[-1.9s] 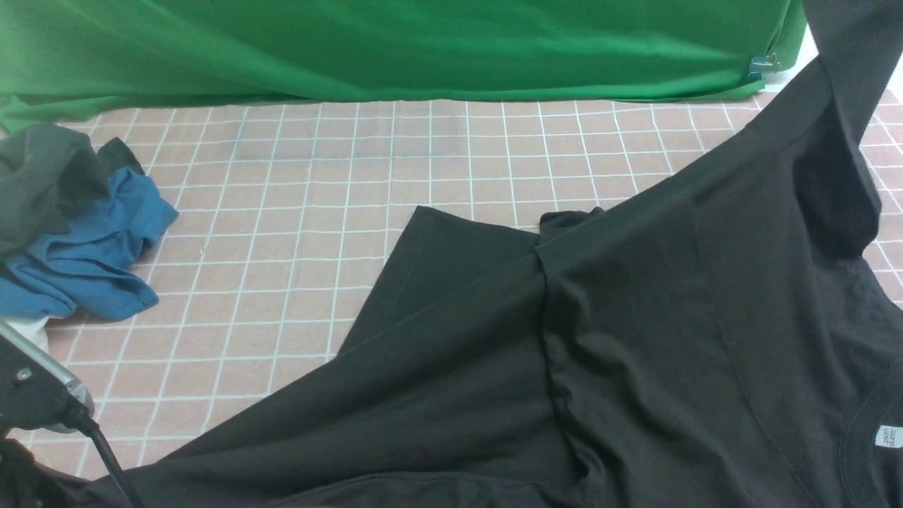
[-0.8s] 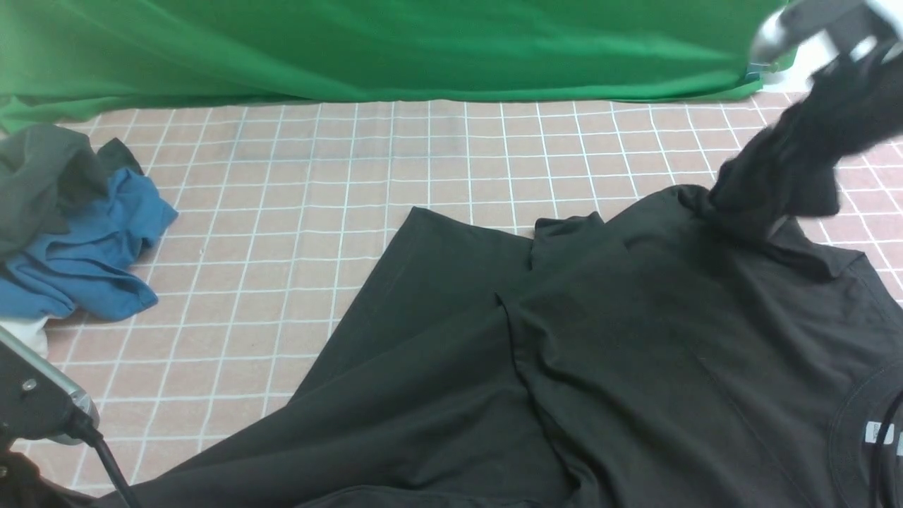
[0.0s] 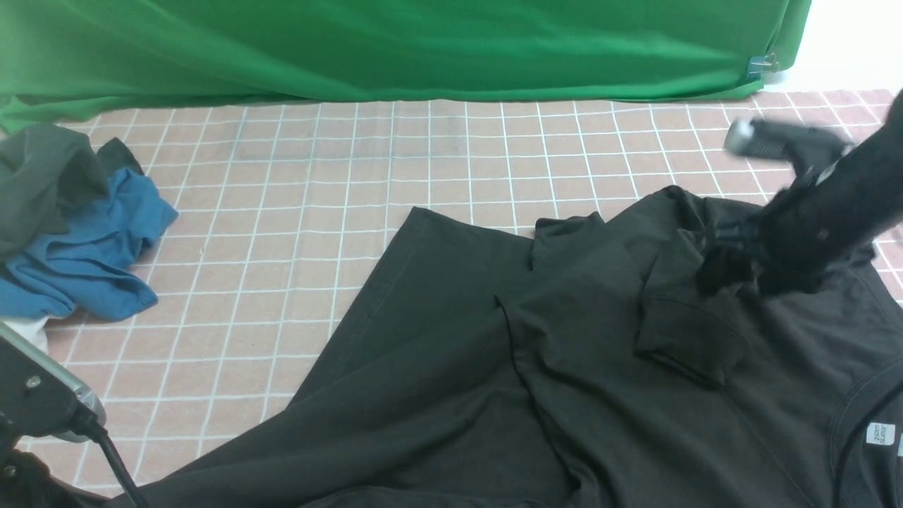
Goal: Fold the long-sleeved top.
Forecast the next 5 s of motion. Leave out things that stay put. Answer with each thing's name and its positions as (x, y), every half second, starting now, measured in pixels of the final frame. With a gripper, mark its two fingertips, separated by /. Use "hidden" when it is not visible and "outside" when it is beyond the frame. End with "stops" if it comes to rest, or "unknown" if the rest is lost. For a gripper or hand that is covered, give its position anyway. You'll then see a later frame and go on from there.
robot's left gripper: outside outside outside outside outside outside outside outside (135, 506)/(137, 507) stops
robot's right gripper: (702, 282)/(757, 287) (691, 320)/(736, 325) (721, 290)/(725, 290) (618, 235)/(621, 232) (566, 266)/(573, 261) (580, 279)/(613, 267) (616, 368)/(677, 357) (589, 346)/(600, 345) (718, 230)/(724, 227) (590, 325)/(595, 315) (463, 400)/(485, 351)

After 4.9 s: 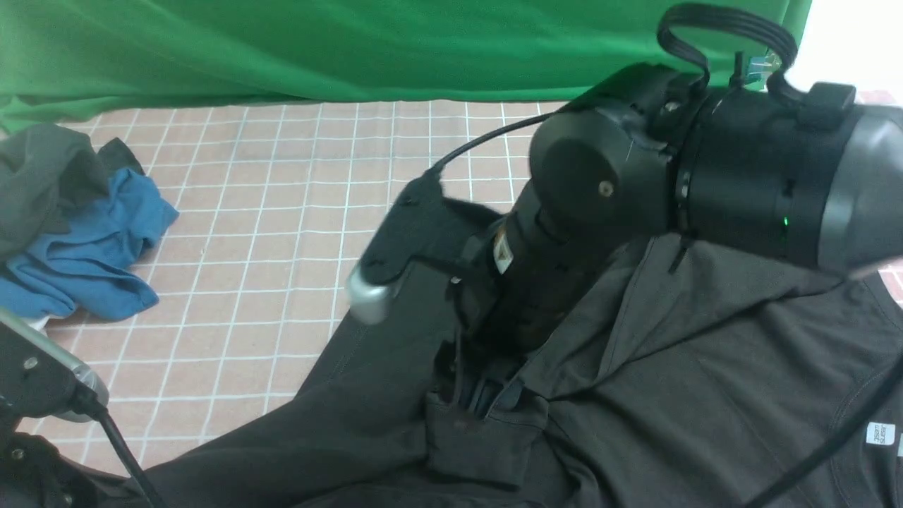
robot's right gripper: (458, 394)/(484, 337) (578, 421)/(604, 379) (508, 393)/(520, 331) (506, 378)/(507, 363) (509, 285)/(509, 280) (502, 218)/(505, 168) (470, 307)/(497, 257) (469, 375)/(483, 324) (480, 317)/(481, 311) (445, 332)/(447, 326) (449, 336)/(452, 330)

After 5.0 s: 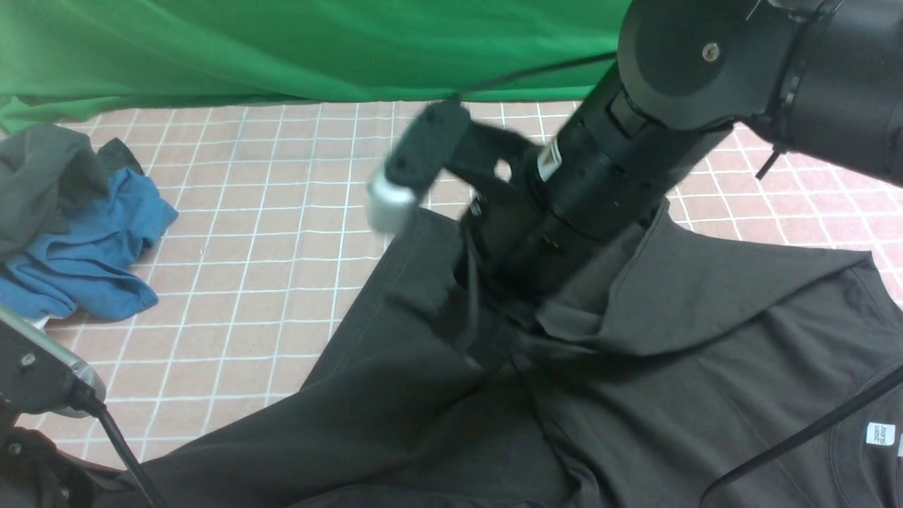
dark grey long-sleeved top: (604, 388) (593, 384) (595, 389) (595, 389) (595, 389) (595, 389) (595, 386) (595, 384) (595, 384) (595, 384) (577, 374)
robot's left gripper: (132, 495)/(135, 497) (135, 494)/(138, 496) (135, 493)/(137, 494) (130, 496)/(133, 498) outside outside outside (283, 250)/(287, 252) (417, 159)/(435, 176) (427, 196)/(444, 221) (400, 195)/(401, 196)
robot's right gripper: (449, 336)/(452, 330) (377, 119)/(384, 117) (331, 357)/(378, 314) (628, 225)/(670, 197) (790, 299)/(852, 292) (772, 306)/(827, 295) (796, 295)/(802, 293) (805, 257)/(811, 255) (804, 255)/(811, 253) (803, 254)/(812, 252) (799, 234)/(809, 231)

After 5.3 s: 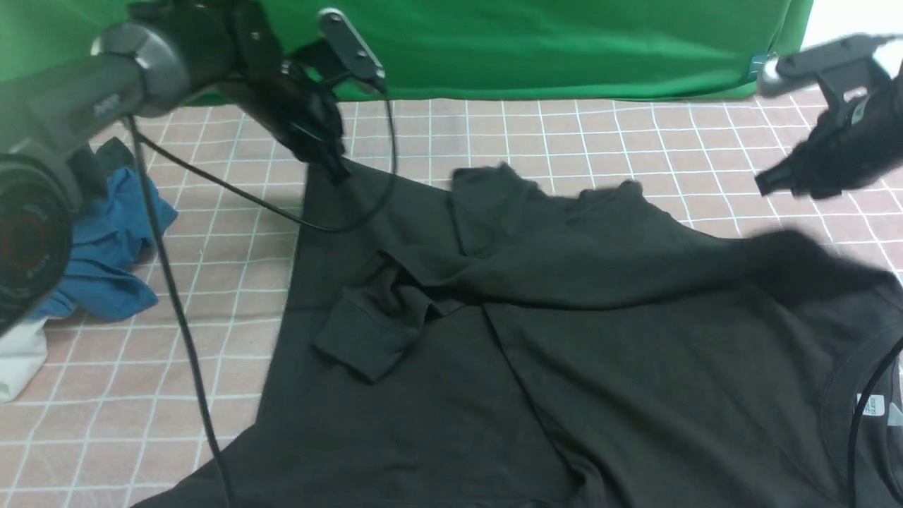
dark grey long-sleeved top: (564, 367) (542, 359) (539, 355) (535, 342) (533, 313) stops
robot's left gripper: (332, 150)/(333, 152) (283, 121)/(284, 123) (278, 115)/(279, 117) (269, 117)/(270, 119) (228, 113)/(229, 115) (218, 104)/(232, 121) (225, 103)/(234, 108) (332, 236)/(342, 244) (334, 231)/(361, 259) (350, 243)/(352, 246) (350, 188)/(352, 193)
robot's right gripper: (796, 189)/(806, 186) (801, 206)/(818, 200) (747, 259)/(790, 244) (760, 241)/(768, 237) (791, 169)/(795, 167) (776, 168)/(826, 153) (707, 167)/(734, 156) (684, 288)/(704, 271) (730, 346)/(750, 326) stops

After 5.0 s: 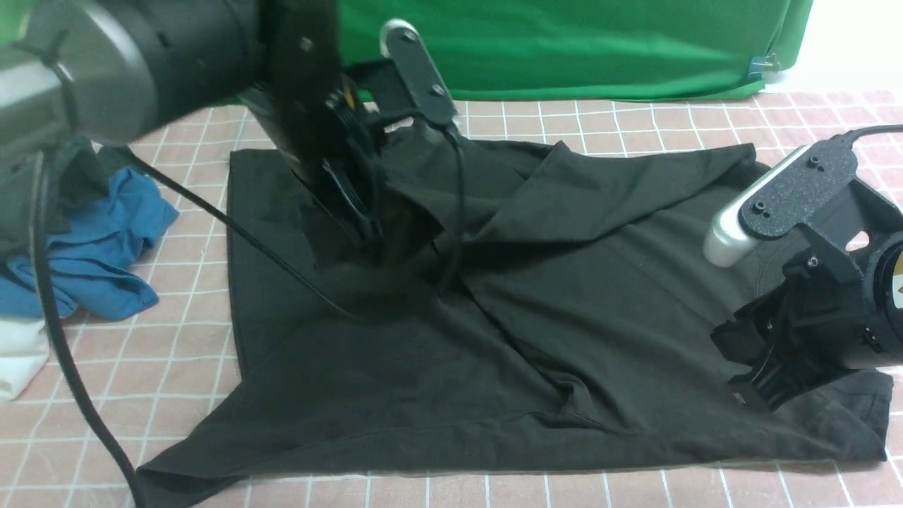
robot's left gripper: (354, 194)/(356, 199) (341, 345)/(347, 359) (360, 363)/(381, 409) (314, 314)/(327, 329) (351, 341)/(365, 355) (380, 362)/(399, 385) (326, 296)/(349, 326) (344, 349)/(369, 372) (331, 338)/(355, 362) (359, 362)/(386, 381) (369, 396)/(391, 409)
robot's right gripper: (727, 341)/(749, 323) (724, 342)/(747, 324) (721, 338)/(744, 320) (710, 327)/(734, 309) (707, 322)/(731, 305) stops

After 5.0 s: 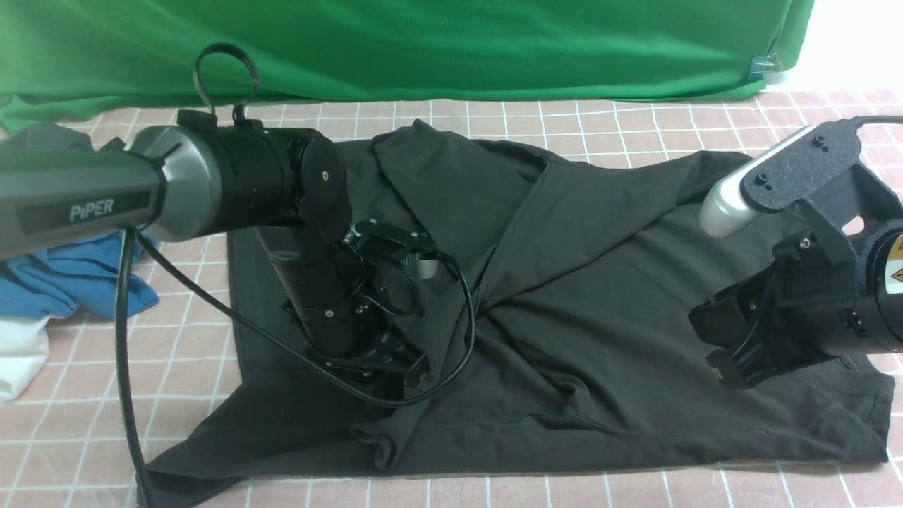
robot's left gripper: (369, 396)/(391, 409) (363, 391)/(366, 393) (285, 330)/(288, 332) (297, 273)/(300, 276) (248, 263)/(253, 267) (148, 208)/(182, 246) (240, 278)/(241, 293) (258, 277)/(258, 314) (253, 300)/(254, 311) (249, 284)/(250, 287) (379, 360)/(382, 362)
robot's right gripper: (703, 323)/(726, 307) (703, 323)/(726, 307) (702, 323)/(726, 306) (699, 322)/(723, 306) (698, 323)/(722, 307) (703, 335)/(727, 319) (700, 339)/(724, 323) (695, 328)/(719, 312) (692, 329)/(716, 312) (690, 325)/(713, 308) (660, 299)/(691, 278)

